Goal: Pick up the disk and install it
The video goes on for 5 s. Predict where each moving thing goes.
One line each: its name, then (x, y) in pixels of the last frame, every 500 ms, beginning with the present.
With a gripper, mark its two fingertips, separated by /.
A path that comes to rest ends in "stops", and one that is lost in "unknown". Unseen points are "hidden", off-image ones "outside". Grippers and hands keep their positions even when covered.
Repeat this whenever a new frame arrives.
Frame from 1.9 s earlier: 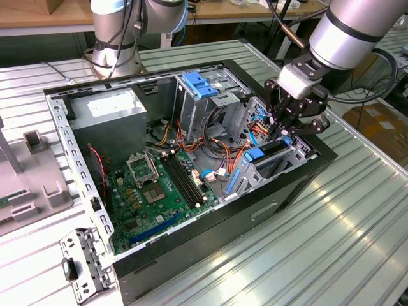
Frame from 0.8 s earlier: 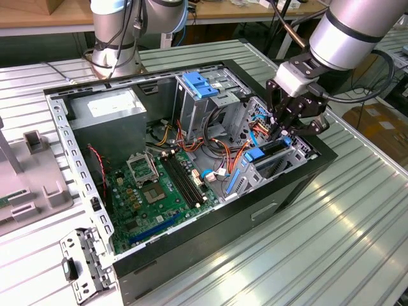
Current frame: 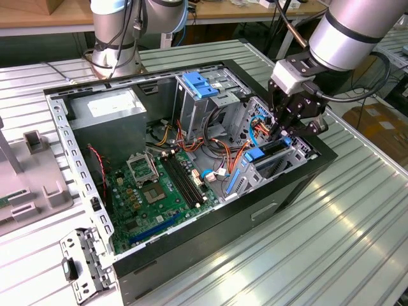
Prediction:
black power connector with coloured wires: (272, 136) (272, 137) (273, 137) (274, 139) (276, 141) (279, 143) (279, 144) stops
gripper: (275, 134)/(277, 137) (275, 134)/(277, 137) (275, 134)/(278, 137) (278, 135)/(280, 138) (281, 138)/(283, 141) (283, 140)/(285, 143) (284, 141)/(287, 145) stops

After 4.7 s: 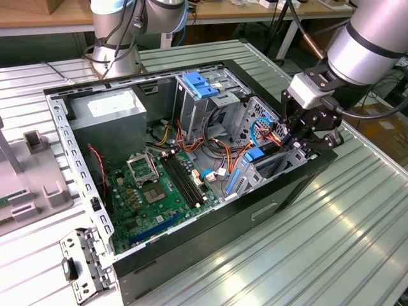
black power connector with coloured wires: (282, 147) (281, 145) (279, 144) (278, 142) (277, 142) (276, 141) stops
gripper: (287, 144)/(289, 147) (285, 143)/(288, 146) (282, 138)/(284, 142) (281, 138)/(284, 142) (280, 137)/(282, 140) (279, 137)/(281, 140) (279, 137)/(281, 140) stops

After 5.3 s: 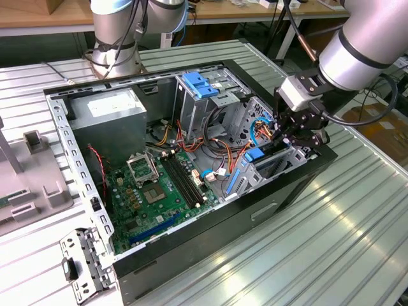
gripper: (276, 138)/(278, 142) (274, 136)/(280, 145) (275, 134)/(281, 143) (276, 132)/(282, 141) (278, 129)/(284, 138) (279, 127)/(285, 136) (281, 124)/(287, 133) (284, 128)/(284, 128) stops

